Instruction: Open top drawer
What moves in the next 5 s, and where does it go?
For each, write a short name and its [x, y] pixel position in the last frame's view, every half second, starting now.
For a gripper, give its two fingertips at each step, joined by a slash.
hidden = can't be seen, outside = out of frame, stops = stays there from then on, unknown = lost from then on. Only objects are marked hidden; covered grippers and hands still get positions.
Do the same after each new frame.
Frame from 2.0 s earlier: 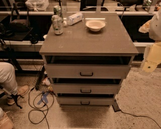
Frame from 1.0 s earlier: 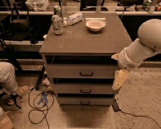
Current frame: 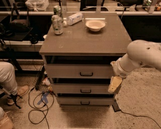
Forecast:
gray top drawer: [87, 67] [87, 67] [87, 67] [87, 67] [87, 68] [87, 69] [87, 70] [87, 70] [87, 70] [88, 73] [88, 74]
robot gripper with yellow fingers: [111, 63]/[110, 92] [108, 62]/[107, 89] [106, 60]/[103, 86] [103, 61]/[101, 83] [102, 64]/[100, 78] [101, 68]/[100, 76] [101, 66]/[100, 79] [102, 64]/[102, 83] [104, 66]/[103, 81] [108, 74]/[108, 83] [109, 77]/[110, 83]

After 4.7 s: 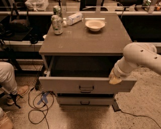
gray top drawer: [88, 74] [88, 74] [88, 74] [88, 74] [88, 74] [88, 74] [88, 74] [88, 75] [88, 77] stops
robot gripper with yellow fingers: [109, 77]/[110, 83] [109, 77]/[110, 83] [109, 77]/[110, 83] [110, 74]/[111, 85] [111, 67]/[112, 93] [108, 68]/[112, 95] [107, 75]/[111, 94] [110, 79]/[113, 92] [113, 83]/[114, 93] [115, 84]/[116, 94] [116, 85]/[118, 97]

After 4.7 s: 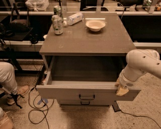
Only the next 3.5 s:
gray top drawer: [88, 78] [88, 79] [88, 79] [88, 80] [88, 80] [88, 82] [89, 84] [89, 85]
robot gripper with yellow fingers: [115, 85]/[117, 95] [116, 85]/[119, 98] [117, 85]/[120, 101] [118, 86]/[122, 104] [120, 88]/[123, 104] [122, 92]/[125, 105] [125, 96]/[127, 107] [128, 92]/[132, 111]

